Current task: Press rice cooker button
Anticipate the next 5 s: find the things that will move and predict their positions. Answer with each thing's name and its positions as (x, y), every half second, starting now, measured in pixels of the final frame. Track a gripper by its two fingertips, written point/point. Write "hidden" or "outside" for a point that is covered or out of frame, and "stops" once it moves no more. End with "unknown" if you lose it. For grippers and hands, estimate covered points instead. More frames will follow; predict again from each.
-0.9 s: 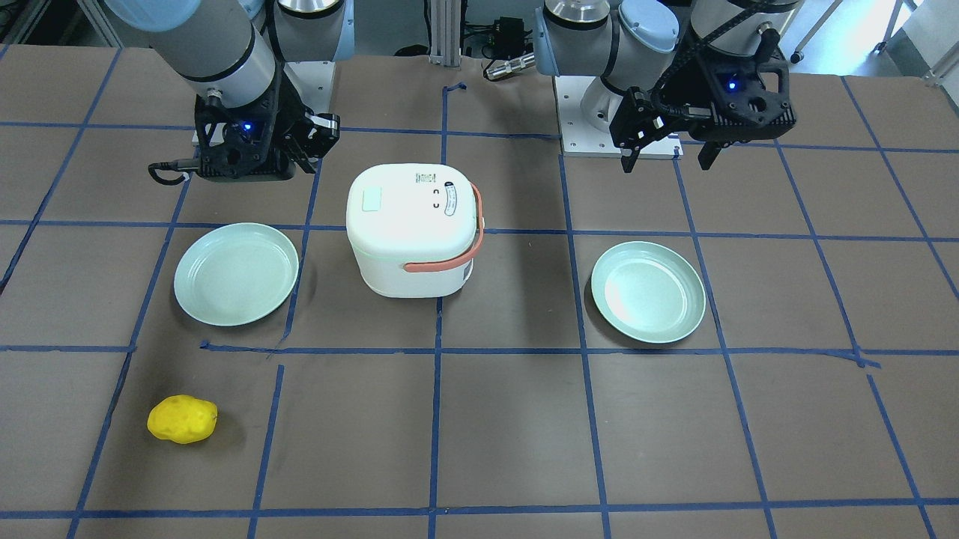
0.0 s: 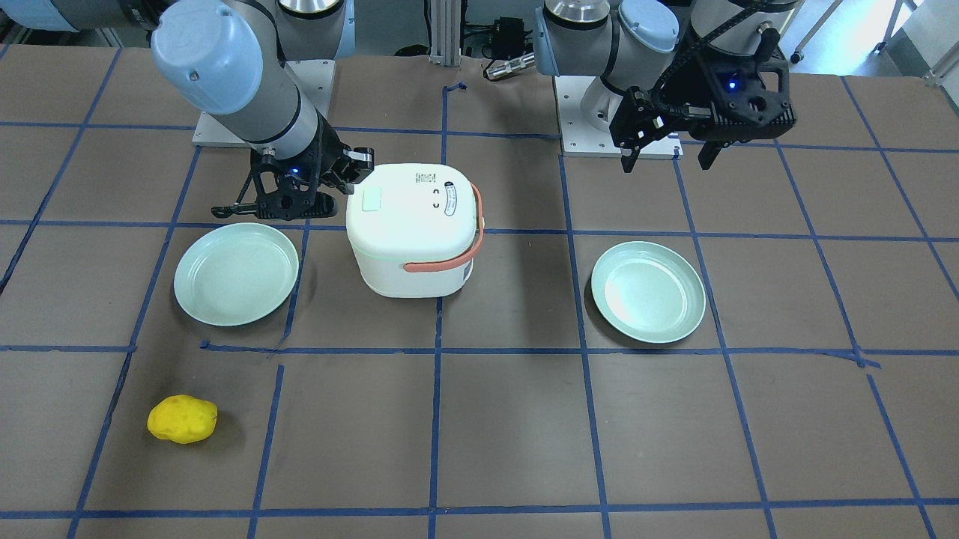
white rice cooker lid: (411, 208) (411, 208) (411, 208) (411, 206) (412, 200) (422, 190) (445, 175) (465, 162) stops
robot's right gripper: (348, 186)/(348, 186) (361, 191)/(361, 191) (366, 195)/(366, 195) (367, 198)/(367, 198) (365, 197)/(365, 197) (348, 166)/(348, 166) (300, 152)/(300, 152) (238, 163)/(230, 163) (227, 174)/(157, 166) (234, 191)/(151, 182) (238, 194)/(156, 185)

